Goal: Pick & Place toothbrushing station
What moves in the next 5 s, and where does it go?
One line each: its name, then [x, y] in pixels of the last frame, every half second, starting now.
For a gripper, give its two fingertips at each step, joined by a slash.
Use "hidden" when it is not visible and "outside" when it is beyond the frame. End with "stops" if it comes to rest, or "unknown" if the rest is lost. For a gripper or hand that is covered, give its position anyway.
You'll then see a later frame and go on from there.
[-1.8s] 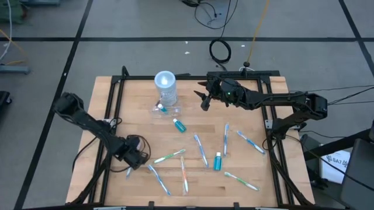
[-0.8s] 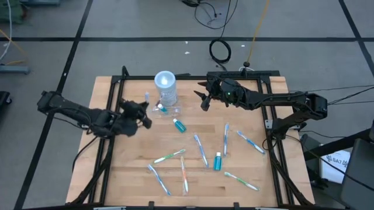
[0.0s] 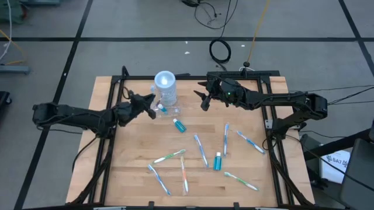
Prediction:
robot's left gripper: [155, 95]/[155, 95] [151, 96]/[151, 97] [151, 97]/[153, 99] [152, 92]/[156, 96] [162, 93]/[165, 98] [165, 100]/[167, 105] [165, 93]/[168, 99] [164, 89]/[167, 95] [165, 92]/[167, 98] [164, 95]/[167, 100] [168, 108]/[169, 114]
robot's right gripper: [194, 90]/[198, 84] [194, 90]/[198, 84] [194, 90]/[198, 84] [194, 91]/[198, 84] [195, 93]/[198, 87] [196, 104]/[199, 97] [185, 120]/[188, 112] [176, 128]/[180, 121] [179, 133]/[182, 125] [181, 131]/[182, 127] [177, 127]/[178, 121]

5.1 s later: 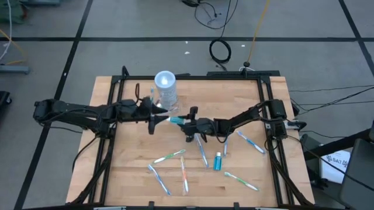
teal bottle with white cap: [176, 120] [172, 125] [171, 126] [170, 126] [170, 125] [169, 125] [163, 124] [152, 113] [162, 106] [167, 104] [160, 104]
robot's left gripper: [168, 112]/[169, 117] [164, 117]/[166, 122] [165, 123]/[167, 127] [166, 122]/[168, 126] [166, 123]/[167, 125] [166, 123]/[167, 126] [160, 123]/[161, 125] [149, 113]/[152, 115] [163, 111]/[165, 113] [165, 103]/[167, 105] [156, 104]/[159, 106]
robot's right gripper: [177, 123]/[178, 117] [173, 129]/[173, 124] [172, 128]/[173, 122] [172, 128]/[173, 122] [172, 128]/[173, 122] [172, 129]/[173, 121] [178, 129]/[179, 120] stops

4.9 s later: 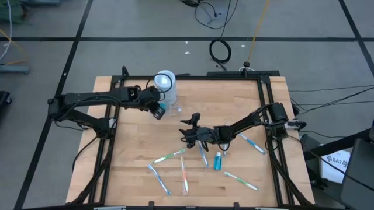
teal bottle with white cap: [160, 104] hidden hidden hidden hidden [165, 113] stops
robot's left gripper: [157, 104]/[159, 106] [158, 105]/[160, 107] [161, 105]/[164, 107] [161, 109]/[164, 111] [160, 107]/[164, 112] [159, 107]/[162, 111] [154, 108]/[156, 113] stops
robot's right gripper: [179, 129]/[180, 121] [179, 129]/[180, 121] [179, 129]/[181, 121] [179, 129]/[181, 121] [179, 129]/[181, 121] [179, 130]/[181, 122] [182, 133]/[184, 125] [201, 126]/[206, 119] [236, 136]/[242, 130] [244, 140]/[250, 134] [245, 139]/[247, 136]

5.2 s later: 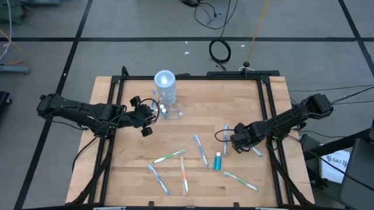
blue toothbrush: [249, 144] [229, 130] [203, 114] [188, 102] [183, 96] [181, 102] stops
robot's left gripper: [154, 111]/[156, 115] [158, 109]/[160, 114] [159, 109]/[161, 114] [159, 109]/[161, 114] [160, 109]/[162, 114] [160, 109]/[162, 114] [160, 109]/[162, 114] [160, 109]/[162, 114] [162, 108]/[164, 113] [164, 115]/[165, 120] [169, 134]/[171, 139]
robot's right gripper: [245, 138]/[245, 137] [225, 127]/[225, 127] [200, 109]/[200, 109] [190, 100]/[190, 100] [180, 95]/[180, 95] [182, 98]/[182, 98] [181, 97]/[183, 93] [183, 99]/[185, 96] [184, 100]/[186, 96] [194, 105]/[197, 99] [198, 110]/[201, 103]

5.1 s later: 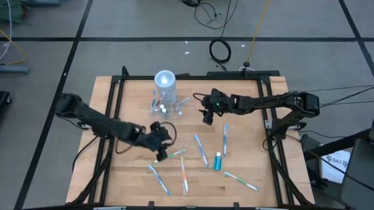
green toothbrush: [169, 156] [169, 156] [168, 156] [165, 148] [163, 125] [160, 107] [159, 105] [158, 103] stops
robot's left gripper: [172, 139]/[173, 144] [176, 148]/[178, 153] [175, 150]/[176, 154] [175, 147]/[175, 147] [165, 117]/[165, 117] [163, 102]/[163, 102] [156, 96]/[157, 96] [158, 94]/[158, 94] [157, 96]/[157, 97] stops
robot's right gripper: [198, 110]/[201, 103] [196, 108]/[197, 100] [196, 107]/[197, 100] [196, 107]/[197, 100] [195, 107]/[197, 99] [194, 106]/[196, 99] [191, 103]/[194, 96] stops

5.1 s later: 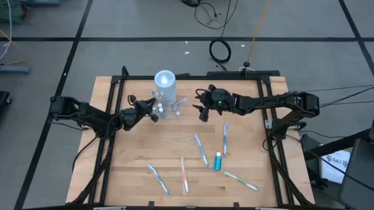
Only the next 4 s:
robot's left gripper: [155, 99]/[156, 99] [155, 101]/[159, 105] [159, 104]/[163, 108] [162, 101]/[166, 105] [163, 94]/[167, 98] [166, 99]/[169, 103] stops
robot's right gripper: [192, 105]/[195, 98] [203, 116]/[204, 109] [201, 123]/[204, 116] [197, 142]/[198, 137] [199, 158]/[202, 153] [216, 159]/[221, 157] [217, 156]/[222, 153] [216, 153]/[220, 151] [217, 153]/[218, 152]

